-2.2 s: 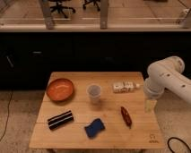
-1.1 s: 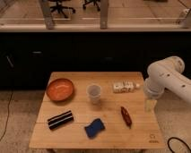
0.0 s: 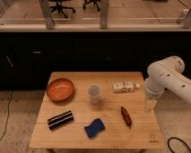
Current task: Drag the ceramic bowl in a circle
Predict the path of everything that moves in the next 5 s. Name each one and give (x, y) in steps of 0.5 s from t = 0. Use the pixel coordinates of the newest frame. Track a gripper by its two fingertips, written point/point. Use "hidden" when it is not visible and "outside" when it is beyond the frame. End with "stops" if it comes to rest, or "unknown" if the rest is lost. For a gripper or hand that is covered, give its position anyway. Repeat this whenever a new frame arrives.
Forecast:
robot's right gripper: (147, 110)/(141, 88) (147, 110)/(141, 88) (147, 110)/(141, 88) (147, 110)/(141, 88) (147, 110)/(141, 88) (137, 106)/(130, 85) (131, 103)/(124, 83) (126, 101)/(118, 81) (118, 98)/(109, 79) (111, 95)/(100, 78) (108, 93)/(95, 77)

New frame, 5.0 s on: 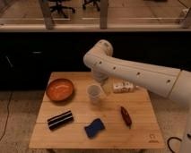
robot's right gripper: (108, 93)/(95, 77) (103, 92)/(89, 77) (98, 90)/(83, 77) (95, 88)/(79, 77) (93, 88)/(76, 77) (89, 87)/(72, 78) (87, 88)/(69, 80) (84, 88)/(67, 81) (81, 88)/(64, 82) (79, 88)/(62, 83) (77, 89)/(61, 84)

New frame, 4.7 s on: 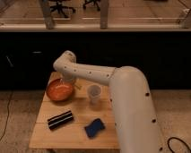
robot's right gripper: (79, 88)/(62, 83) (77, 89)/(60, 84) (75, 89)/(60, 85) (76, 90)/(60, 85) (76, 90)/(64, 86) (80, 89)/(66, 84) (77, 90)/(64, 85) (78, 88)/(70, 85) (75, 87)/(74, 86) (78, 88)/(73, 86) (80, 89)/(71, 85)

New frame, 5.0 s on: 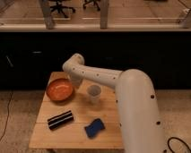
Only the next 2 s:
robot's right gripper: (80, 89)/(71, 85) (79, 89)/(71, 85) (81, 89)/(69, 85) (81, 89)/(65, 83) (80, 89)/(64, 83)

